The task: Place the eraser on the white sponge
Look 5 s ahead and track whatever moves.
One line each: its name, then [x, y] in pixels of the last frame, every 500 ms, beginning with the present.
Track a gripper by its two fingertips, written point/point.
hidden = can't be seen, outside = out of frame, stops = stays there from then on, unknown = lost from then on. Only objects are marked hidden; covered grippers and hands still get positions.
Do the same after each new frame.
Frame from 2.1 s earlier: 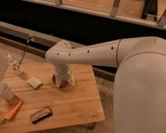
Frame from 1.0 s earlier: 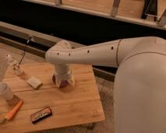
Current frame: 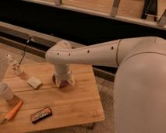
robot's right gripper: [58, 87]/[74, 85] [57, 88]/[74, 86] [53, 92]/[70, 86] [46, 98]/[62, 90] [37, 106]/[53, 95] [32, 113]/[47, 99] [32, 117]/[45, 102] [33, 118]/[43, 103] [36, 118]/[44, 103] [37, 119]/[44, 103] [37, 121]/[43, 105]

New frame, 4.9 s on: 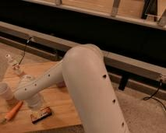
black and orange eraser: [41, 115] [41, 115] [41, 115] [42, 115] [43, 112] [44, 109] [43, 102] [41, 92] [39, 86] hidden hidden
robot's right gripper: [37, 120]/[44, 105] [36, 122]/[42, 106] [36, 124]/[42, 108] [36, 124]/[42, 108] [39, 120]/[41, 112] [40, 113]/[41, 112] [41, 103]/[42, 102] [39, 91]/[40, 90] [38, 82]/[39, 81] [36, 78]/[37, 77] [33, 76]/[34, 76]

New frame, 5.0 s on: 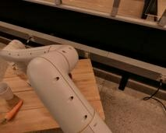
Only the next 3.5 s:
robot's right gripper: [33, 76]/[34, 76] [31, 76]/[31, 76] [31, 79]/[32, 78] [32, 81]/[33, 80] [28, 85]/[37, 79] [26, 86]/[40, 77] [26, 85]/[40, 75] [26, 82]/[41, 73]

